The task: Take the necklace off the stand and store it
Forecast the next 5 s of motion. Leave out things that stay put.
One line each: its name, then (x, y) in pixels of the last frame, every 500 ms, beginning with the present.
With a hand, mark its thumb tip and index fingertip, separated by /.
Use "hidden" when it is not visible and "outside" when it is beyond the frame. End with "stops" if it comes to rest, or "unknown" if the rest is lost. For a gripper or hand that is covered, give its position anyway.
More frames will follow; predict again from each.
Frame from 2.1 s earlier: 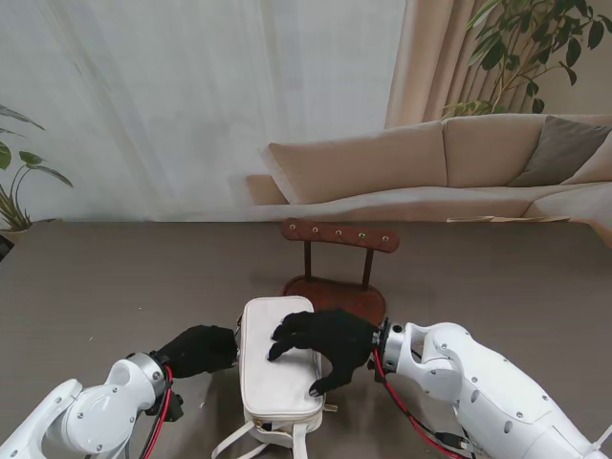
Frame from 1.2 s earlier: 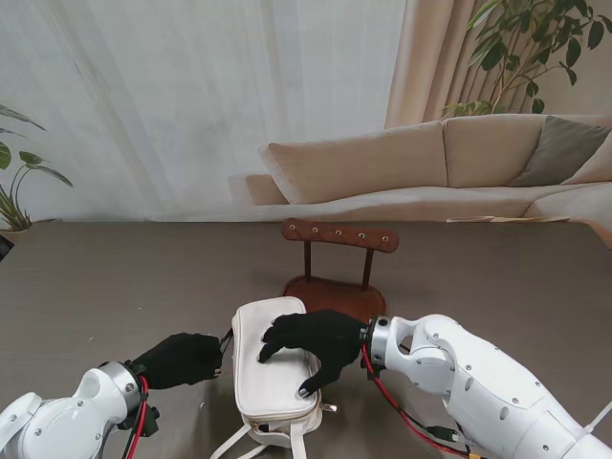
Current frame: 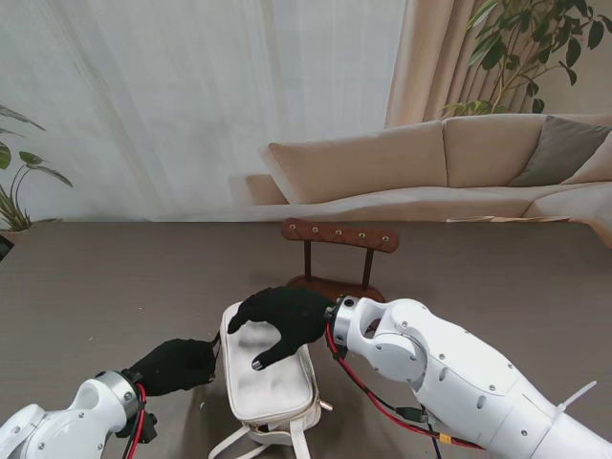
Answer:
white zippered bag: (271, 370) (274, 371) (274, 371) (278, 371) (280, 371) stops
left hand: (211, 375)/(216, 357) (218, 377)/(222, 359) (217, 377)/(221, 359) (218, 377)/(222, 358) (221, 372)/(224, 353) (219, 379)/(223, 359) (215, 379)/(219, 359) (210, 377)/(215, 357) (213, 376)/(218, 356) (222, 376)/(226, 355) (224, 380)/(228, 358)
right hand: (255, 366)/(229, 331) (254, 346)/(236, 314) (249, 331)/(240, 302) (253, 336)/(247, 304) (257, 332)/(248, 302) (260, 329)/(252, 300) (262, 327)/(255, 299) (265, 325)/(257, 298) (266, 324)/(256, 299) stops

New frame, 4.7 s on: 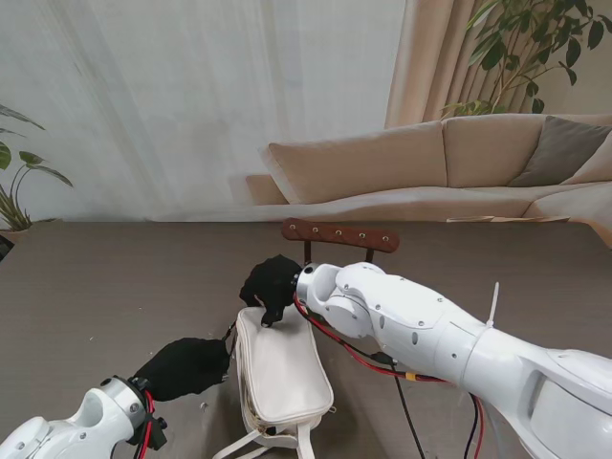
white zippered bag: (283, 372) (285, 372) (286, 373) (288, 375) (290, 377) (290, 379) (293, 380) (297, 383) (297, 388) stops
left hand: (225, 376)/(229, 355) (223, 382)/(228, 360) (216, 384)/(220, 361) (205, 368)/(210, 347) (200, 361)/(204, 341) (205, 369)/(209, 349) (205, 363)/(209, 344) (204, 339)/(207, 323) (209, 309)/(212, 300) (221, 311)/(224, 302) (228, 325)/(231, 315)
right hand: (265, 324)/(250, 304) (271, 320)/(255, 302) (274, 319)/(259, 302) (284, 318)/(269, 300) (289, 317)/(274, 300) (288, 319)/(273, 302) (295, 319)/(280, 303) (307, 321)/(291, 304) (311, 328)/(296, 308) (302, 329)/(298, 307) (297, 333)/(301, 308)

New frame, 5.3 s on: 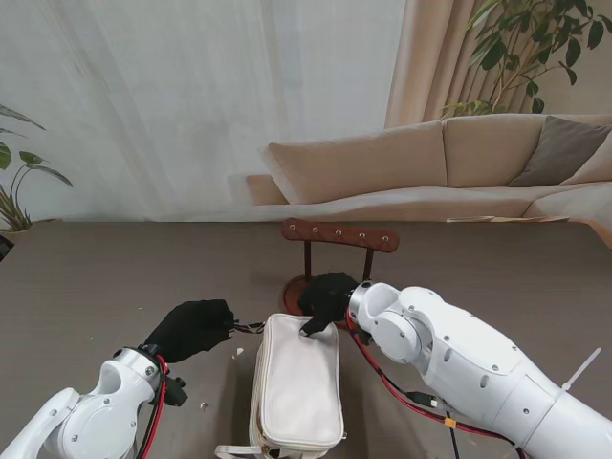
left hand: (230, 334)/(233, 323) (234, 335)/(237, 321) (235, 338)/(239, 322) (237, 348)/(240, 329) (237, 350)/(240, 331) (239, 351)/(242, 333) (236, 357)/(239, 339) (227, 356)/(231, 339) (210, 353)/(214, 338) (216, 352)/(220, 337) (230, 360)/(234, 342)
right hand: (303, 333)/(302, 309) (307, 331)/(306, 308) (306, 325)/(306, 303) (283, 330)/(273, 303) (283, 335)/(271, 310) (286, 330)/(274, 307) (290, 324)/(281, 303) stops

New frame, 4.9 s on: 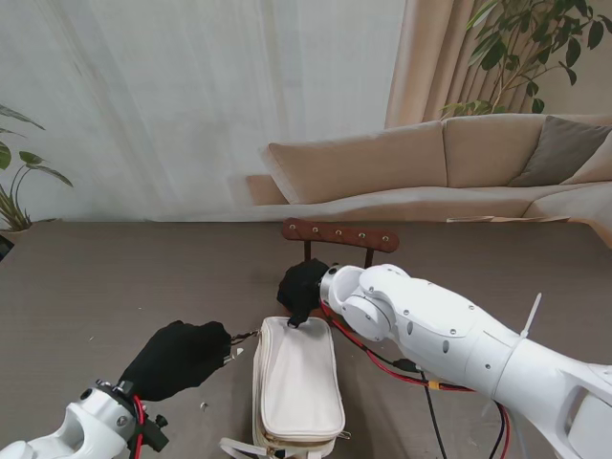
white zippered bag: (298, 388) (299, 387) (298, 386) (297, 386) (298, 386) (300, 388) (289, 384) (281, 381) stops
left hand: (228, 358)/(231, 340) (242, 373)/(244, 351) (241, 372)/(243, 353) (243, 367)/(245, 349) (259, 363)/(263, 346) (266, 352)/(269, 336) (270, 337)/(274, 321) (263, 335)/(268, 320) (252, 338)/(256, 324) (239, 341)/(243, 328) (229, 352)/(233, 335)
right hand: (292, 325)/(282, 303) (299, 324)/(288, 302) (320, 317)/(304, 296) (311, 313)/(308, 292) (308, 322)/(317, 301) (311, 329)/(323, 308) (317, 335)/(330, 316) (316, 330)/(325, 311) (295, 325)/(301, 303) (284, 332)/(288, 304) (297, 329)/(291, 305)

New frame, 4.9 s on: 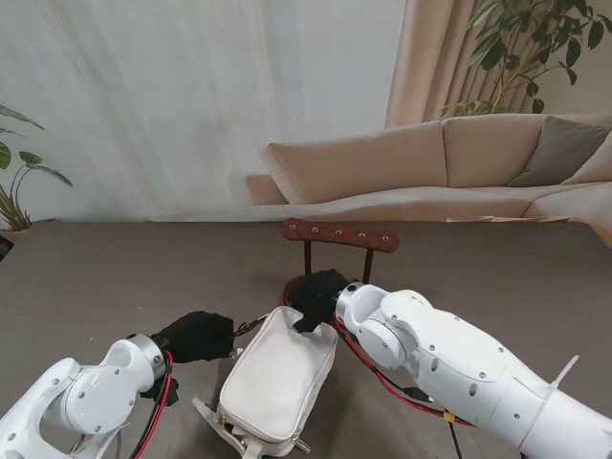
left hand: (231, 352)/(235, 335) (220, 355)/(225, 337) (214, 366)/(218, 346) (210, 375)/(215, 355) (195, 393)/(200, 371) (178, 419)/(183, 394) (169, 440)/(174, 416) (176, 453)/(181, 428) (215, 445)/(220, 420) (237, 437)/(241, 415) (239, 408)/(242, 390)
right hand: (296, 329)/(292, 305) (297, 328)/(291, 305) (297, 329)/(297, 306) (299, 329)/(297, 306) (301, 329)/(297, 306) (301, 329)/(297, 306) (301, 329)/(297, 306) (302, 329)/(299, 306) (311, 327)/(312, 305) (319, 326)/(326, 305) (322, 334)/(331, 314)

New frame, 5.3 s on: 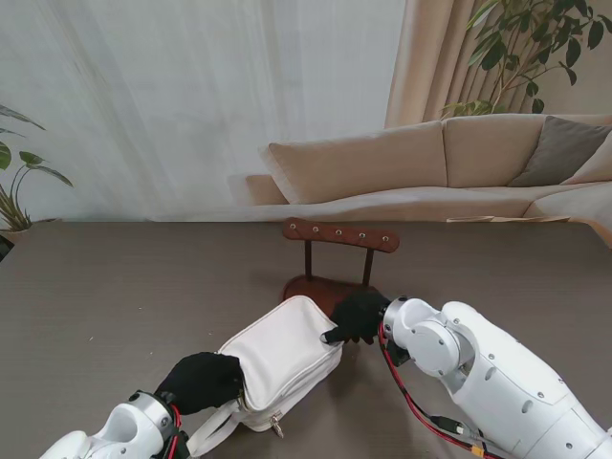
white zippered bag: (278, 363) (275, 353) (272, 349) (274, 349) (274, 349) (274, 350) (272, 350) stops
left hand: (240, 393)/(243, 376) (224, 366)/(230, 348) (217, 350)/(226, 331) (215, 349)/(222, 329) (209, 347)/(215, 327) (195, 346)/(199, 327) (181, 353)/(185, 333) (166, 366)/(172, 345) (157, 370)/(164, 349) (152, 368)/(159, 347) (136, 382)/(145, 360)
right hand: (324, 339)/(334, 319) (320, 350)/(329, 330) (317, 356)/(323, 336) (301, 326)/(310, 312) (275, 330)/(273, 295) (267, 340)/(261, 300) (265, 343)/(262, 304) (263, 343)/(266, 304) (263, 342)/(271, 304) (265, 339)/(277, 303) (267, 338)/(280, 304)

